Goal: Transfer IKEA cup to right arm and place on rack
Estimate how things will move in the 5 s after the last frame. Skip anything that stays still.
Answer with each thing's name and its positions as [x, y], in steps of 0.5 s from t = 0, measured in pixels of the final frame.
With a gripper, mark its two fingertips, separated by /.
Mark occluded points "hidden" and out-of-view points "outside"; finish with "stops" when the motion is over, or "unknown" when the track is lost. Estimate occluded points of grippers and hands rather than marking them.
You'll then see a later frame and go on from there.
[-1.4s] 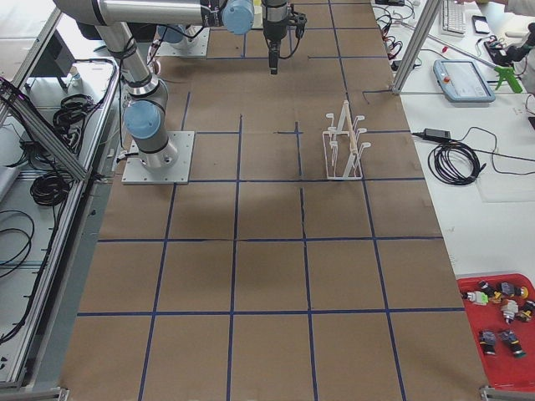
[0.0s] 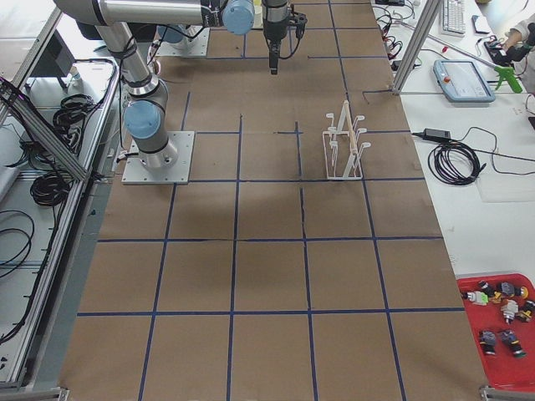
robot's left gripper: outside outside outside outside outside [282, 2]/[282, 10] [280, 9]/[280, 16] [279, 14]/[279, 22] [278, 12]/[278, 22] [279, 14]/[279, 22] [280, 19]/[280, 19]

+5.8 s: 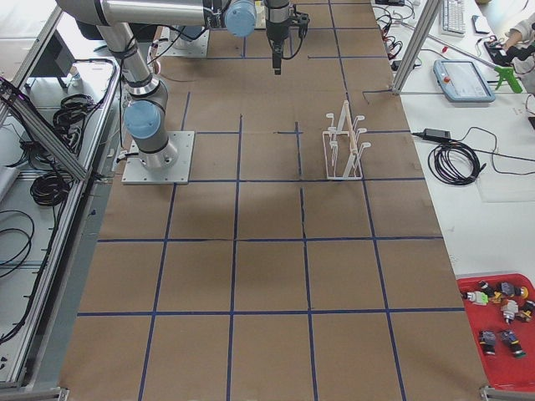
light blue cup: hidden hidden [332, 1] [328, 6] [321, 13] [315, 20] [311, 23] [307, 26] stops
robot's left gripper: outside outside outside [329, 7]/[328, 7] [318, 18]/[318, 18] [310, 24]/[309, 24] [302, 28]/[302, 28] stops
robot's right gripper: [280, 58]/[278, 74] [292, 52]/[288, 70] [309, 39]/[301, 60] [310, 30]/[301, 53] [297, 21]/[290, 45] [303, 18]/[295, 42] [309, 15]/[300, 39] [310, 25]/[301, 48] [309, 27]/[298, 47] [308, 31]/[299, 51] [306, 31]/[297, 51]

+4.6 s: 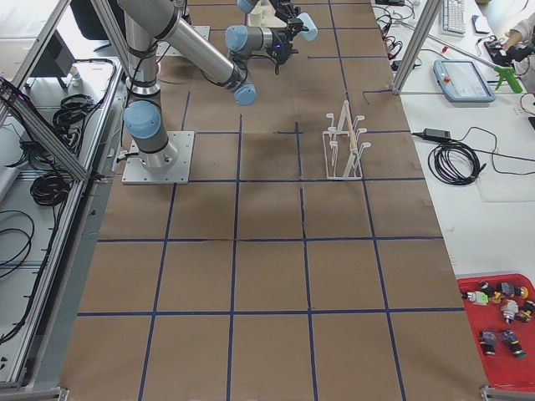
light blue cup: [306, 27] [306, 27] [306, 28] [307, 29] [307, 29] [308, 30] [308, 30] [308, 30] [318, 37] [329, 47] [346, 57]
robot's left gripper: [300, 29]/[299, 29] [300, 29]/[299, 29] [300, 29]/[299, 29] [300, 29]/[300, 29] [300, 29]/[300, 29] [300, 29]/[300, 29] [303, 28]/[299, 29] [307, 21]/[293, 22] [305, 13]/[292, 14] [311, 2]/[302, 2] outside
robot's right gripper: [308, 31]/[298, 51] [306, 31]/[297, 50] [310, 25]/[300, 44] [312, 22]/[302, 41] [314, 22]/[305, 41] [314, 24]/[307, 40] [315, 23]/[308, 37] [315, 22]/[309, 36] [321, 28]/[315, 42] [332, 40]/[330, 57] [350, 58]/[351, 73]

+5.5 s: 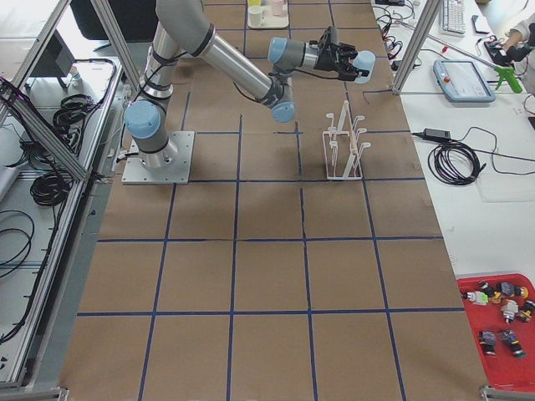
light blue cup: [364, 66] [364, 81] [365, 96] [365, 105] [365, 108] [365, 110] [367, 111] [367, 114] [363, 119] [360, 123] [360, 123]
robot's left gripper: outside outside outside outside outside outside outside outside outside outside/[257, 3] [258, 7]/[258, 15]
robot's right gripper: [368, 59]/[369, 73] [372, 77]/[373, 90] [373, 94]/[372, 107] [370, 101]/[370, 114] [368, 104]/[368, 117] [372, 101]/[371, 114] [373, 104]/[373, 117] [372, 107]/[372, 120] [370, 104]/[370, 122] [372, 102]/[371, 120] [373, 91]/[373, 109]

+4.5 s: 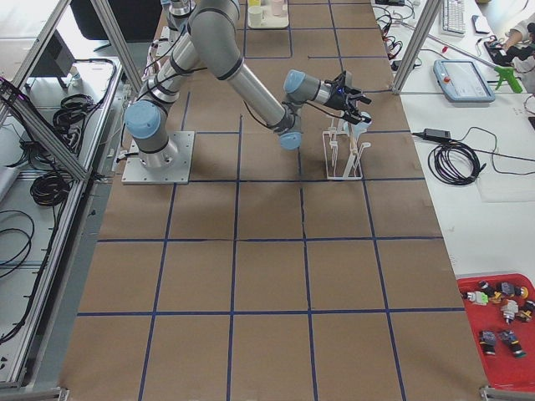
white cup: [255, 16] [255, 16] [255, 16] [255, 16] hidden hidden hidden hidden hidden [337, 1] [330, 8]
robot's left gripper: outside/[257, 2] [258, 6]/[258, 14] [255, 14]/[255, 22] [254, 13]/[254, 22] [253, 18]/[253, 21] [258, 12]/[258, 12] outside outside outside outside [323, 10]/[323, 10]
robot's right gripper: [371, 103]/[371, 121] [373, 93]/[373, 110] [368, 61]/[371, 79] [341, 23]/[353, 40] [326, 13]/[335, 35] [325, 11]/[328, 37] [325, 7]/[325, 33] [327, 3]/[323, 29] [327, 4]/[322, 29] [326, 9]/[320, 34] [323, 12]/[315, 35]

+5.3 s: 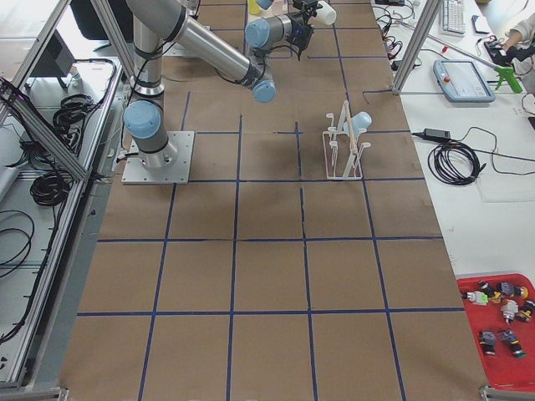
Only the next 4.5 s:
robot's right gripper: [321, 9]/[313, 31] [322, 8]/[314, 31] [321, 16]/[313, 37] [319, 17]/[311, 38] [318, 17]/[310, 38] [317, 18]/[309, 38] [322, 12]/[315, 32] [327, 11]/[320, 31] stops

